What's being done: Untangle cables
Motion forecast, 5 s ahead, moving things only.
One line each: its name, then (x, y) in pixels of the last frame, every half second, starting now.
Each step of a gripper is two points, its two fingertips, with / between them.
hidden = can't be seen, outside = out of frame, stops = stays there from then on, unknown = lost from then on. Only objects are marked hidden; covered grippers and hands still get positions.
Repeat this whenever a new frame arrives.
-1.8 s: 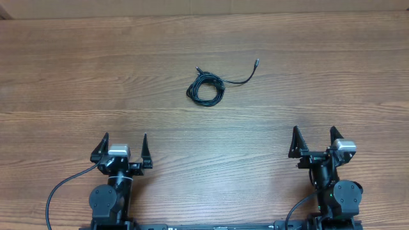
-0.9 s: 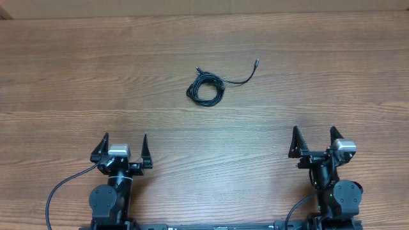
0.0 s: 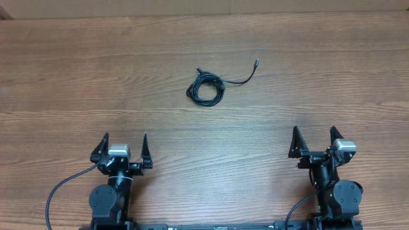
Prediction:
robot's left gripper: (109, 134)/(144, 135) (109, 134)/(144, 135) (109, 134)/(144, 135) (109, 134)/(144, 135) (111, 138)/(145, 139) (112, 132)/(146, 134) (117, 127)/(150, 125) (129, 91)/(157, 87) (169, 88)/(193, 83) (184, 104)/(201, 95) (189, 98)/(197, 93)
robot's right gripper: (297, 128)/(330, 128) (297, 128)/(330, 128) (297, 128)/(330, 128) (297, 128)/(330, 128) (300, 123)/(334, 124) (300, 114)/(334, 117) (291, 105)/(324, 108) (282, 101)/(313, 102) stops

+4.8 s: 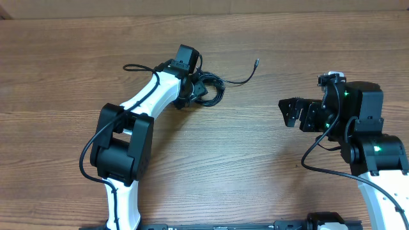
tangled black cables: (210, 87) (211, 91) (213, 96) (216, 99) (222, 99) (225, 103) (224, 98) (219, 99) (215, 105) (211, 111) (219, 115)
robot's left gripper: (186, 100)/(200, 91) (185, 103)/(193, 99) (187, 105)/(187, 105) (203, 90)/(203, 90) (219, 88)/(219, 88) (228, 92)/(228, 92) (230, 94)/(230, 94) (234, 91)/(234, 91) (231, 87)/(231, 87) (224, 78)/(224, 78) (164, 58)/(164, 58)
robot's right gripper: (281, 104)/(312, 105) (281, 103)/(312, 104) (281, 103)/(312, 104) (267, 96)/(296, 93) (237, 100)/(257, 95) (232, 96)/(245, 92) (236, 88)/(248, 85) (223, 97)/(238, 90) (221, 101)/(233, 95) (249, 96)/(267, 98) (258, 100)/(268, 102)

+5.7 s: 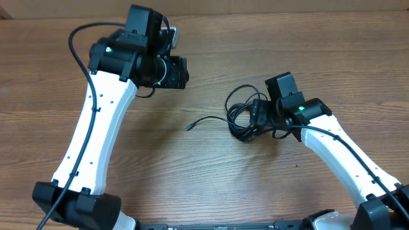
tangled black cables: (242, 118) (242, 118) (242, 118) (242, 118) (246, 117) (237, 89) (246, 75) (241, 77) (215, 80) (205, 82) (218, 81)
robot's left gripper: (168, 78)/(187, 78) (198, 95)/(215, 96) (242, 105)/(264, 116) (245, 117)/(266, 127) (250, 129)/(251, 130) (249, 85)/(249, 86) (254, 75)/(254, 75) (239, 71)/(239, 71) (187, 72)/(187, 72) (195, 70)/(195, 70) (225, 67)/(225, 67)
robot's right gripper: (253, 113)/(277, 118) (272, 103)/(298, 112) (305, 104)/(329, 123) (312, 104)/(335, 125) (312, 103)/(334, 125) (280, 97)/(304, 107) (244, 90)/(263, 89) (294, 92)/(295, 93) (309, 101)/(309, 101) (277, 81)/(294, 89) (242, 87)/(259, 86)

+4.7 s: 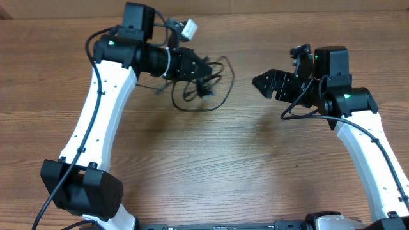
tangled black cables: (201, 83) (229, 79) (235, 80) (213, 97) (212, 95) (202, 100) (201, 105) (201, 110) (200, 114) stops
robot's left gripper: (214, 70)/(214, 70) (230, 66)/(230, 66) (237, 68)/(237, 68) (204, 79)/(204, 79) (181, 84)/(182, 84) (199, 76)/(199, 76) (179, 85)/(202, 84) (174, 95)/(193, 95) (180, 95)/(196, 95) (183, 101)/(191, 101) (189, 104)/(189, 104)
robot's right gripper: (252, 83)/(272, 86) (239, 81)/(254, 78) (261, 72)/(261, 72) (294, 90)/(294, 91) (272, 88)/(275, 89) (272, 91)/(275, 92) (271, 91)/(276, 92) (271, 92)/(276, 93) (270, 92)/(275, 94) stops

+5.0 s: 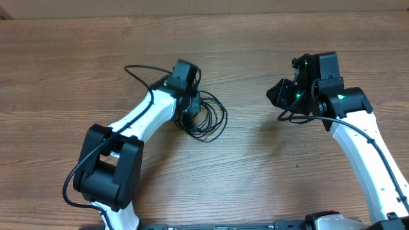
tangled black cables: (201, 116) (208, 91) (216, 94) (227, 91) (228, 97) (220, 110) (224, 111) (228, 110) (231, 110) (232, 115) (236, 102)
robot's left gripper: (189, 104)/(189, 104) (206, 72)/(206, 72) (215, 73)/(215, 73) (200, 82)/(200, 82) (127, 69)/(127, 69) (115, 84)/(137, 73) (162, 90)/(188, 86) (208, 112)/(225, 113) (219, 122)/(231, 121) (222, 120)/(222, 120) (230, 88)/(230, 88)
robot's right gripper: (268, 95)/(275, 97) (246, 96)/(259, 98) (229, 97)/(245, 95) (254, 98)/(255, 98) (280, 99)/(280, 99) (247, 96)/(247, 96) (259, 107)/(270, 109) (278, 96)/(301, 105) (275, 99)/(298, 107) (272, 99)/(296, 107) (256, 95)/(275, 98)

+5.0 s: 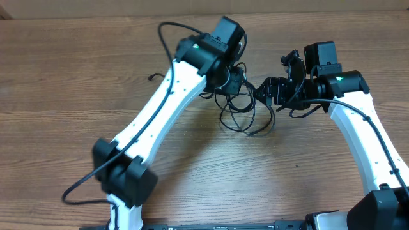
tangled black cables: (236, 102) (246, 99) (258, 96) (241, 95) (215, 106) (216, 107) (223, 113) stops
robot's left gripper: (230, 88)/(230, 88) (231, 84)/(232, 84) (204, 78)/(204, 78) (172, 69)/(172, 69) (175, 74)/(185, 73) (196, 83)/(205, 82) (185, 90)/(193, 89) (167, 111)/(180, 111) (147, 125)/(164, 124) (159, 107)/(183, 105) (192, 109)/(214, 113)
robot's right gripper: (256, 95)/(275, 98) (245, 94)/(252, 93) (284, 98)/(284, 98) (249, 88)/(249, 88) (227, 88)/(227, 88) (225, 85)/(225, 85) (255, 97)/(271, 100) (253, 107)/(283, 112) (254, 110)/(286, 117) (260, 101)/(295, 108) (282, 97)/(313, 107)

